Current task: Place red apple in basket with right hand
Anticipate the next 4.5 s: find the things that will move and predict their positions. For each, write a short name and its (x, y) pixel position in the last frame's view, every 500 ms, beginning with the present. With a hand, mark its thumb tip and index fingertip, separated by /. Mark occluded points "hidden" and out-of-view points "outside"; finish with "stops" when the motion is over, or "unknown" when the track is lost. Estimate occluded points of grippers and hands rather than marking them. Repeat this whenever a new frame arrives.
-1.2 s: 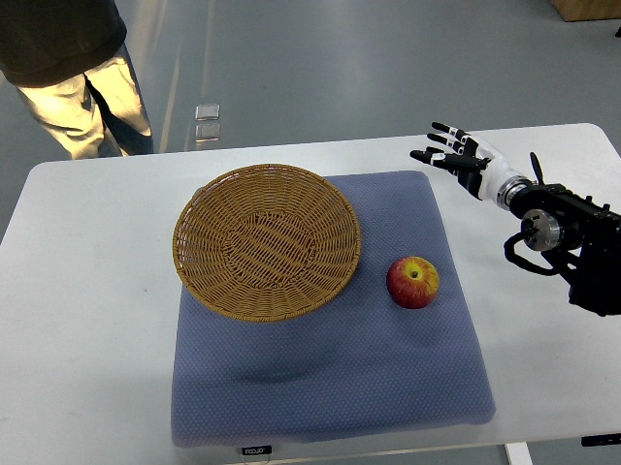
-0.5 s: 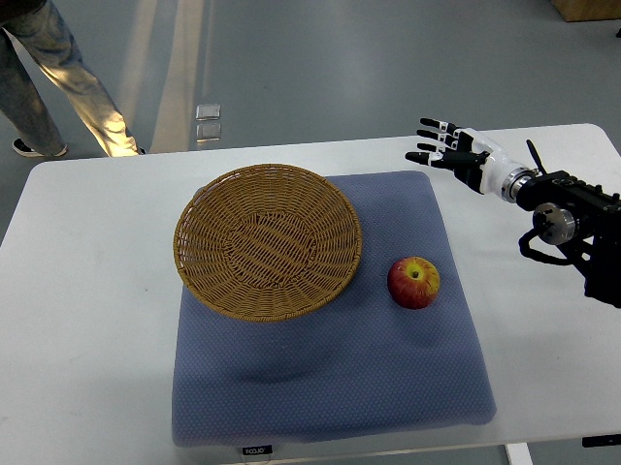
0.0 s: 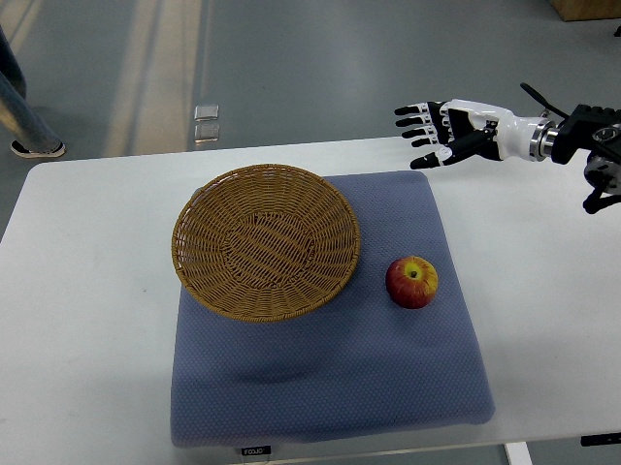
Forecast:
red apple: (412, 282) (412, 282) (412, 282) (412, 282) (406, 269) (374, 206) (330, 205) (290, 235) (266, 241) (267, 241)
white and black robot hand: (411, 166)/(396, 111) (419, 244)/(362, 188) (428, 290)/(368, 242) (432, 309)/(377, 264) (418, 293)/(377, 257) (380, 230)/(348, 189) (335, 229)/(305, 187) (296, 258)/(265, 217) (272, 262)/(240, 214) (317, 213)/(281, 154)

